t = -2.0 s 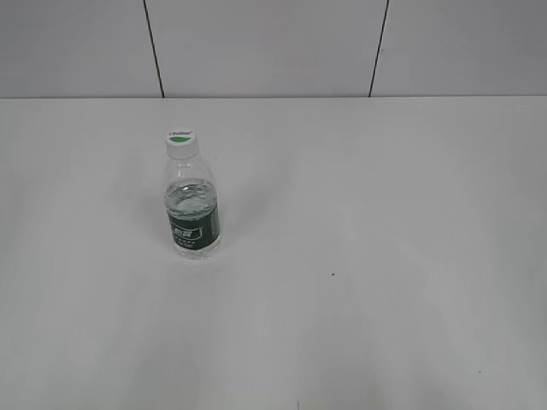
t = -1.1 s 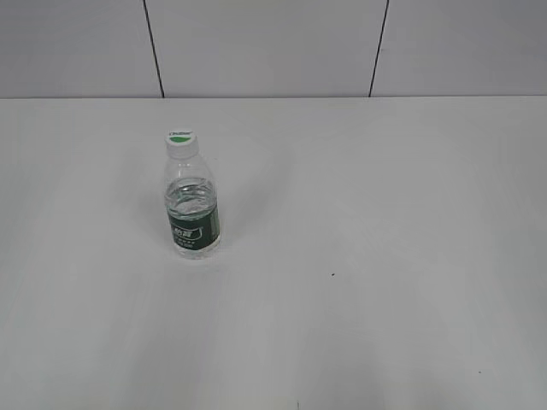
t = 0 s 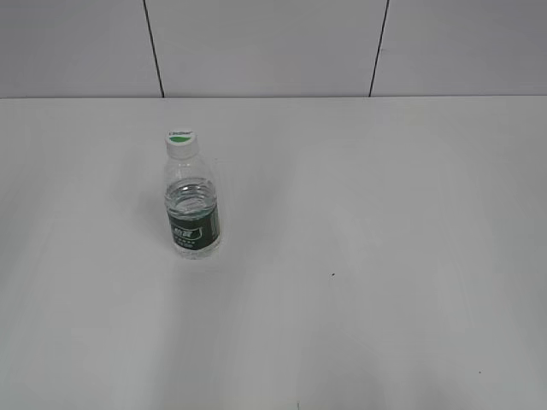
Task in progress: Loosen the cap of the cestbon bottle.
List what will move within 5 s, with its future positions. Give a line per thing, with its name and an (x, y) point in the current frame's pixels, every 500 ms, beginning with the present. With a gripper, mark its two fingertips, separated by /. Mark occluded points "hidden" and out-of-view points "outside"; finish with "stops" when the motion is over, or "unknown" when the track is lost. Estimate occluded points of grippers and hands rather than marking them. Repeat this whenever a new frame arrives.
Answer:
clear water bottle with green label: (191, 203) (191, 203) (191, 203) (191, 203) (191, 203) (191, 203) (191, 203) (191, 203) (191, 203) (207, 206) (247, 203)
white and green bottle cap: (181, 142) (181, 142) (181, 142) (181, 142) (181, 142) (181, 142) (181, 142) (181, 142) (181, 142) (198, 143) (241, 141)
robot's left gripper: outside outside (25, 115)/(45, 118) (112, 216)/(126, 221) (108, 219)/(141, 237) (145, 212)/(169, 241) (179, 198)/(196, 226) (216, 207)/(230, 236) (216, 207)/(230, 236) (218, 210)/(228, 230) (250, 212)/(258, 234)

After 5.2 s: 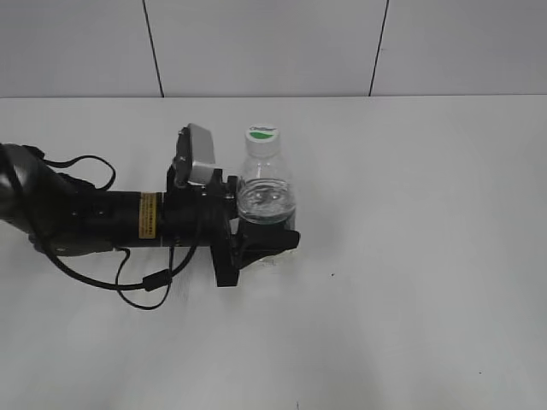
clear water bottle with green label: (267, 202) (279, 215) (287, 224) stops
white and green bottle cap: (262, 139) (278, 154) (289, 164) stops
robot's left gripper: (289, 210)/(296, 235) (310, 228)/(317, 253) (310, 232)/(318, 256) stops
robot's right gripper: outside (503, 245)/outside outside outside (513, 124)/outside (364, 89)/(405, 98) (295, 150)/(335, 155) (272, 152)/(312, 154) (270, 165)/(304, 166) (271, 166)/(302, 166) (271, 169)/(299, 167)

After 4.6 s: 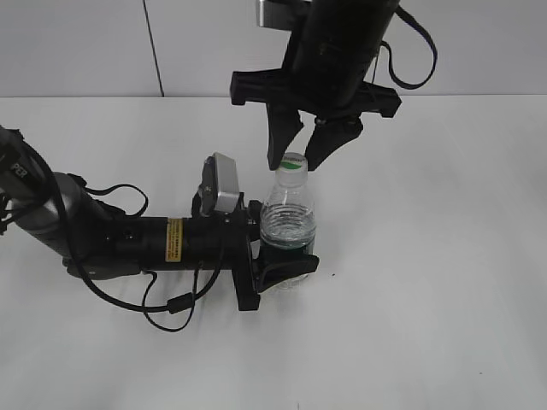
robot's right gripper: (271, 166)/(301, 167) (271, 169)/(299, 167) (275, 172)/(298, 163) (282, 177)/(290, 158) (288, 179)/(283, 157) (291, 179)/(283, 157) (284, 190)/(273, 153) (250, 144)/(267, 113) (236, 112)/(286, 112) (262, 140)/(311, 139) (268, 161)/(315, 158)

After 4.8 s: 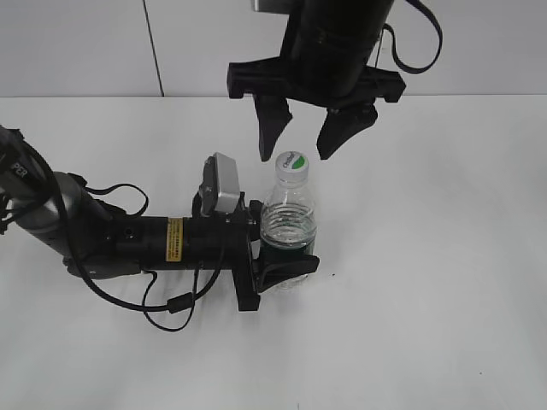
robot's right gripper: (264, 156)/(314, 154) (268, 172)/(311, 170) (276, 173)/(304, 171) (281, 179)/(298, 165) (289, 182)/(291, 161) (293, 182)/(287, 160) (293, 182)/(287, 160) (288, 192)/(278, 156) (256, 142)/(271, 110) (239, 101)/(286, 98) (262, 140)/(311, 139)

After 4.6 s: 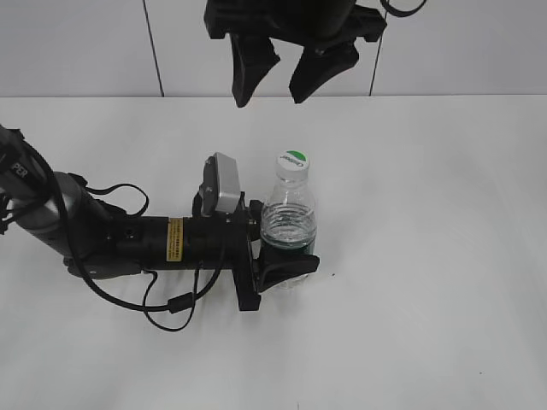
robot's right gripper: (242, 102)/(290, 99) (263, 145)/(312, 144) (263, 165)/(311, 164) (272, 168)/(301, 168) (283, 172)/(303, 160) (295, 174)/(297, 153) (299, 173)/(294, 151) (300, 172)/(295, 150) (305, 170)/(300, 147) (305, 168)/(296, 146) (306, 167)/(291, 145)

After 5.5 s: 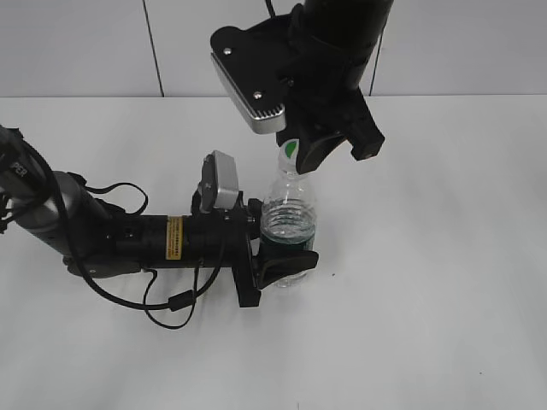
white and green bottle cap: (294, 155) (294, 153) (294, 151) (310, 113) (385, 81) (456, 120) (453, 177) (439, 195) (436, 199) stops
robot's right gripper: (303, 166)/(286, 145) (298, 172)/(282, 152) (301, 164)/(285, 143) (305, 134)/(298, 110) (366, 89)/(384, 75) (460, 122)/(484, 120) (433, 186)/(454, 185) (426, 203)/(446, 202) (420, 204)/(451, 203) (424, 179)/(457, 177) (421, 154)/(454, 153)

